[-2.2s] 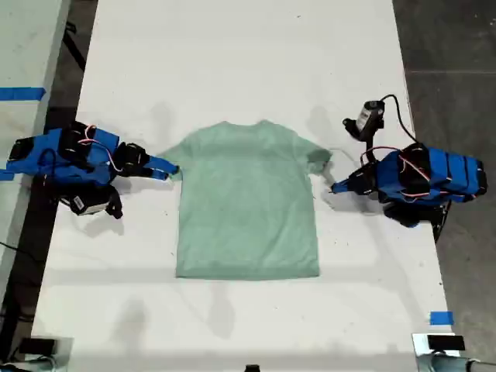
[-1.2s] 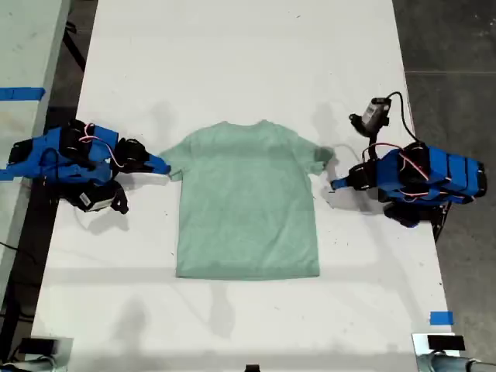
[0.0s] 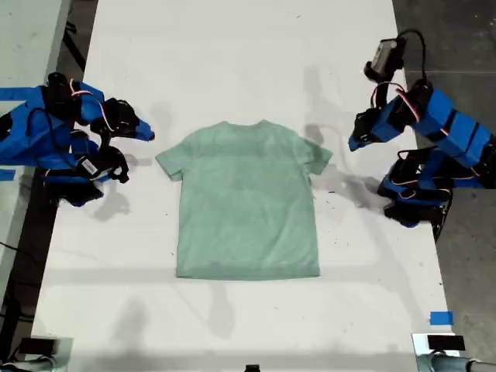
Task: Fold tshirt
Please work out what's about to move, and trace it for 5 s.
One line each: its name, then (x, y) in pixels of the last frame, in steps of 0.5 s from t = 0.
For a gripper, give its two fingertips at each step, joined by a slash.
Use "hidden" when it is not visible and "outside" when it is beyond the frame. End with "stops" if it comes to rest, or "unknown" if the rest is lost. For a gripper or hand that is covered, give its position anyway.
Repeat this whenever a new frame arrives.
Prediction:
mint green t-shirt: (247, 198) (247, 198) (247, 198) (247, 198) (250, 197) (257, 194) (254, 195) (250, 197) stops
robot's left gripper: (149, 137)/(149, 137) (146, 127)/(147, 127) (147, 132)/(156, 131) (148, 134)/(154, 134) (148, 138)/(152, 138) (149, 140)/(152, 140) (151, 140)/(152, 140) (152, 140)/(153, 140) (154, 142)/(155, 142) (156, 144)/(164, 143) (167, 144)/(189, 142)
robot's right gripper: (354, 144)/(354, 144) (354, 133)/(353, 133) (353, 134)/(333, 138) (341, 144)/(322, 149) (338, 153)/(327, 157) (335, 146)/(334, 146) (317, 135)/(316, 135) (273, 151)/(272, 151) (278, 142)/(260, 148) (292, 151)/(282, 155) (297, 152)/(289, 155)

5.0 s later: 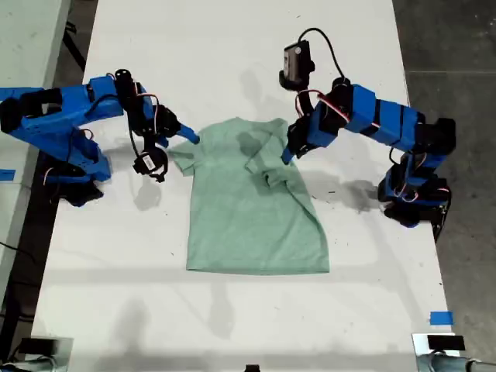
robot's left gripper: (167, 144)/(189, 142) (160, 155)/(177, 153) (163, 157)/(176, 156) (163, 152)/(180, 150) (167, 156)/(182, 154) (166, 147)/(167, 147) (198, 137)/(199, 137) (226, 131)/(227, 131) (226, 131)/(244, 131) (214, 192)/(228, 193) (208, 229)/(222, 229)
robot's right gripper: (297, 152)/(289, 155) (302, 155)/(296, 158) (313, 157)/(307, 159) (315, 154)/(310, 156) (316, 154)/(311, 156) (322, 156)/(317, 158) (321, 157)/(316, 158) (322, 160)/(317, 162) (321, 162)/(314, 164) (326, 202)/(313, 209) (326, 229)/(314, 236)

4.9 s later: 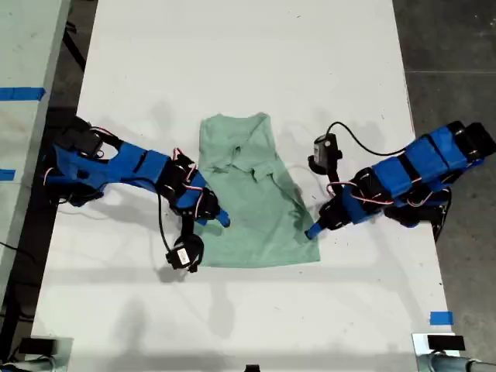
mint green t-shirt: (246, 197) (246, 197) (247, 196) (251, 195) (242, 195) (239, 196) (239, 196) (239, 196) (236, 197) (230, 197) (228, 197)
robot's left gripper: (207, 224)/(221, 225) (202, 232)/(216, 230) (202, 232)/(215, 230) (201, 233)/(214, 231) (201, 233)/(214, 231) (193, 234)/(211, 232) (183, 272)/(200, 268) (178, 266)/(194, 263) (184, 264)/(185, 264) (172, 253)/(173, 253) (172, 240)/(173, 240)
robot's right gripper: (327, 225)/(314, 232) (322, 241)/(309, 248) (315, 244)/(314, 245) (325, 233)/(325, 234) (274, 251)/(273, 251) (274, 224)/(255, 237) (289, 213)/(274, 222) (289, 213)/(275, 222) (291, 216)/(279, 224) (292, 218)/(282, 224) (294, 218)/(284, 224)

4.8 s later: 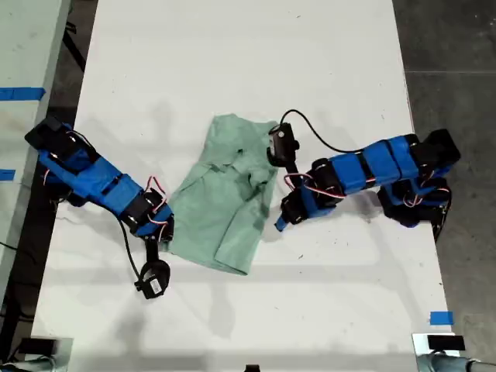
mint green t-shirt: (225, 197) (233, 196) (235, 196) (236, 196) (236, 196) (236, 196) (236, 196) (236, 196) (236, 196) (236, 196) (237, 189)
robot's left gripper: (161, 240)/(162, 240) (204, 251)/(205, 252) (216, 261)/(217, 261) (206, 260)/(224, 266) (175, 243)/(197, 243) (195, 247)/(214, 243) (203, 254)/(219, 252) (194, 272)/(208, 271) (192, 263)/(204, 264) (202, 264)/(202, 264) (195, 263)/(196, 263)
robot's right gripper: (294, 218)/(283, 224) (294, 219)/(284, 225) (295, 221)/(285, 227) (294, 220)/(279, 229) (291, 236)/(273, 242) (275, 248)/(256, 255) (267, 255)/(248, 262) (264, 256)/(246, 263) (262, 256)/(248, 261) (252, 258)/(252, 259) (257, 257)/(256, 258)

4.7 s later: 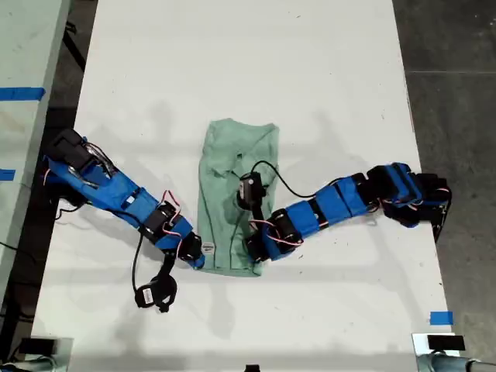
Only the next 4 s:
mint green t-shirt: (236, 196) (238, 184) (240, 174) (242, 167) (245, 164) stops
robot's left gripper: (203, 264)/(203, 265) (191, 253)/(192, 253) (213, 178)/(214, 178) (215, 151)/(216, 151) (192, 96)/(209, 89) (162, 98)/(164, 97) (170, 155)/(170, 155) (167, 170)/(171, 167) (167, 171)/(170, 167)
robot's right gripper: (253, 260)/(252, 260) (258, 249)/(257, 249) (254, 194)/(253, 194) (265, 161)/(264, 161) (306, 116)/(280, 117) (348, 125)/(338, 124) (341, 179)/(340, 179) (337, 179)/(333, 178) (337, 178)/(335, 179)

